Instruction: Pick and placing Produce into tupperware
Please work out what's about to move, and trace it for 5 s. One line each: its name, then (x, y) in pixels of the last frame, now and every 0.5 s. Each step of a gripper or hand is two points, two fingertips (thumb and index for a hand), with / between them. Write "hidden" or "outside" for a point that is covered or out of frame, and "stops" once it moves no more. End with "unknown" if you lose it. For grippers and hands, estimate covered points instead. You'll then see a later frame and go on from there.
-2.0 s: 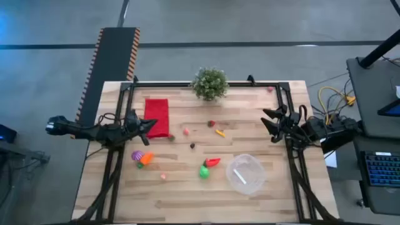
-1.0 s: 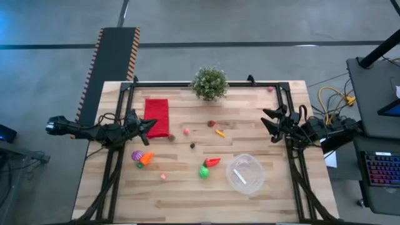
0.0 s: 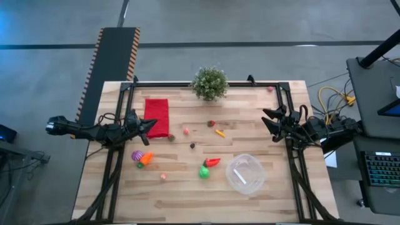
robot's left gripper: (157, 121)/(157, 121) (151, 110)/(151, 110) (148, 107)/(148, 107) (150, 110)/(150, 110) (158, 113)/(158, 113) (165, 116)/(165, 116) (178, 115)/(178, 115) (175, 123)/(175, 123) (169, 124)/(169, 124) (170, 116)/(170, 116) (170, 107)/(170, 107)
robot's right gripper: (261, 117)/(263, 110) (267, 112)/(264, 110) (268, 112)/(264, 110) (269, 108)/(266, 106) (272, 112)/(267, 109) (286, 95)/(283, 91) (259, 103)/(265, 99) (261, 100)/(270, 96) (269, 98)/(279, 95) (263, 94)/(272, 92) (266, 80)/(275, 79)

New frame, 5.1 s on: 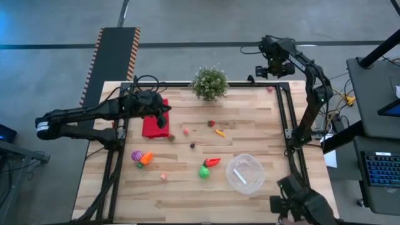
human hand: (283, 219)/(300, 219) (278, 213)/(295, 211) (276, 210)/(292, 207) (276, 206)/(292, 207) outside outside outside (265, 204)/(279, 205) (263, 190)/(276, 196) (263, 179)/(275, 189) (267, 183)/(281, 195)
robot's right gripper: (267, 80)/(275, 79) (267, 88)/(275, 86) (260, 90)/(268, 90) (261, 86)/(268, 88) (266, 91)/(270, 97) (270, 90)/(271, 97) (269, 94)/(267, 101) (269, 82)/(269, 90) (263, 74)/(263, 81) (261, 61)/(263, 68) (265, 72)/(268, 78)

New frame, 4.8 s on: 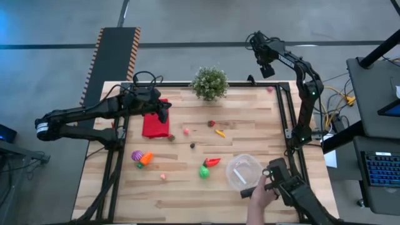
human hand: (264, 176)/(277, 188) (271, 194)/(287, 206) (274, 193)/(288, 206) (274, 194)/(288, 207) (274, 196)/(286, 209) (275, 199)/(287, 210) (275, 201)/(287, 211) (275, 203)/(288, 212) outside outside outside
robot's left gripper: (170, 103)/(170, 103) (170, 103)/(170, 103) (170, 103)/(170, 103) (170, 103)/(170, 103) (170, 103)/(170, 103) (170, 103)/(170, 103) (169, 101)/(169, 101) (167, 99)/(167, 99) (164, 104)/(164, 104) (160, 107)/(160, 107) (159, 109)/(159, 109)
robot's right gripper: (261, 62)/(264, 68) (273, 79)/(276, 85) (270, 84)/(274, 88) (269, 87)/(273, 91) (270, 90)/(273, 95) (270, 91)/(274, 96) (272, 92)/(274, 95) (273, 95)/(274, 97) (265, 94)/(266, 96) (254, 107)/(256, 109) (252, 149)/(255, 149)

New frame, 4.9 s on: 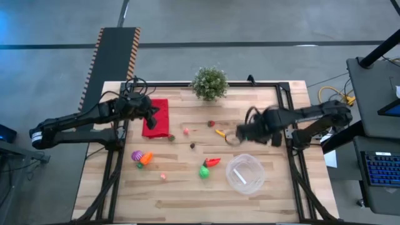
robot's left gripper: (158, 108)/(158, 108) (160, 111)/(160, 111) (162, 112)/(162, 112) (163, 112)/(163, 112) (164, 112)/(164, 112) (166, 112)/(166, 112) (165, 112)/(165, 112) (160, 110)/(160, 110) (163, 111)/(163, 111) stops
robot's right gripper: (251, 140)/(254, 141) (249, 170)/(253, 170) (249, 170)/(252, 169) (245, 162)/(248, 162) (243, 162)/(249, 161) (233, 148)/(239, 146) (223, 132)/(226, 129) (222, 133)/(225, 130) (216, 135)/(219, 132) (220, 135)/(223, 132) (221, 134)/(223, 132)

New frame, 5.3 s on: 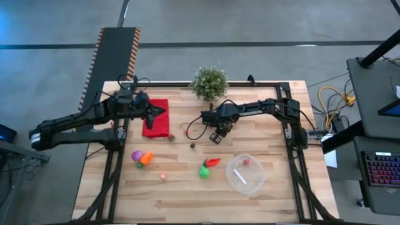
robot's right gripper: (223, 133)/(223, 133) (225, 132)/(225, 132) (244, 154)/(244, 154) (258, 174)/(258, 174) (257, 175)/(257, 175) (257, 173)/(259, 172) (247, 160)/(251, 159) (217, 130)/(221, 126) (214, 123)/(215, 117) (213, 123)/(213, 116) (213, 126)/(213, 120)

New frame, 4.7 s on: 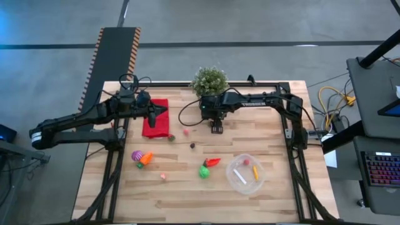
red toy strawberry: (211, 124) (211, 124) hidden hidden hidden hidden hidden hidden (251, 171) stops
robot's left gripper: (166, 107)/(166, 107) (166, 108)/(166, 108) (166, 107)/(166, 107) (166, 107)/(166, 107) (166, 107)/(166, 107) (166, 107)/(166, 107) (166, 107)/(166, 107) (166, 107)/(166, 107) (166, 107)/(166, 107) (166, 107)/(166, 107) (154, 110)/(154, 110)
robot's right gripper: (213, 124)/(213, 118) (212, 127)/(213, 121) (212, 130)/(212, 123) (211, 128)/(211, 124) (218, 128)/(220, 124) (238, 146)/(241, 144) (250, 165)/(255, 164) (249, 171)/(255, 170) (248, 168)/(254, 167) (216, 139)/(221, 138) (195, 131)/(199, 128)

